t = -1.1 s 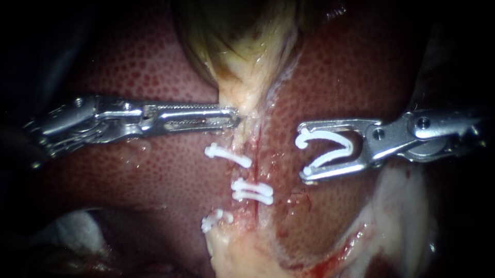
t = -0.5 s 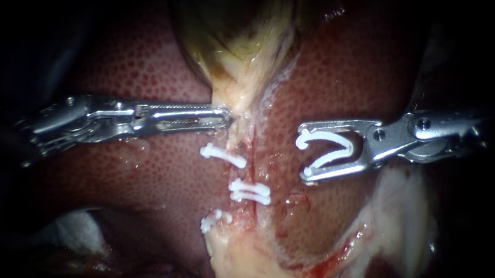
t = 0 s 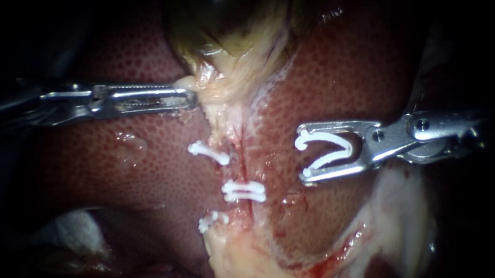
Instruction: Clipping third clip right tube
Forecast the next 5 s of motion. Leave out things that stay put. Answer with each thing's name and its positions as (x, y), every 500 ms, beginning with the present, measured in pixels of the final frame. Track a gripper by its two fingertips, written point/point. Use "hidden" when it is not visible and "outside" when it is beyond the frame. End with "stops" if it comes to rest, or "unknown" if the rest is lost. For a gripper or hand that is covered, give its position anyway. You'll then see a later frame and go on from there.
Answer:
white surgical clip: (323, 151) (322, 151) (310, 151) (287, 153) (262, 157) (245, 159) (236, 162) (233, 166) (232, 168) (229, 162) (228, 160)
green gallbladder with pale neck: (227, 47) (222, 47) (220, 46) stops
white surgical clip: (209, 153) (193, 150) (189, 148) (189, 148) stops
white surgical clip: (244, 187) (235, 186) (233, 186) (232, 186) (231, 186) (228, 185) (228, 185) (229, 187) stops
white surgical clip: (244, 196) (237, 196) (234, 195) (234, 195) (233, 195) (231, 192) (231, 193) (232, 195) stops
left gripper: (194, 93)/(196, 102) (176, 82)/(179, 93) (172, 80)/(174, 90) (172, 80)/(174, 91) (172, 81)/(174, 92) (172, 81)/(174, 92) (172, 82)/(174, 93) (171, 80)/(173, 90) (169, 76)/(172, 86) stops
right gripper: (298, 127)/(301, 181) (297, 128)/(300, 181) (285, 128)/(287, 179) (264, 132)/(264, 179) (242, 139)/(240, 181) (227, 141)/(222, 181) (220, 145)/(215, 183) (216, 150)/(212, 187) (214, 153)/(212, 188) (211, 148)/(210, 181) (210, 147)/(209, 179)

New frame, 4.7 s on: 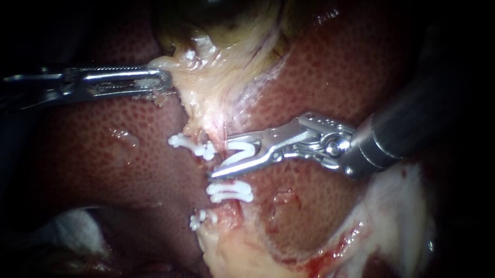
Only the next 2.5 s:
right gripper: (210, 143)/(209, 176) (210, 149)/(209, 181) (205, 159)/(206, 179) stops

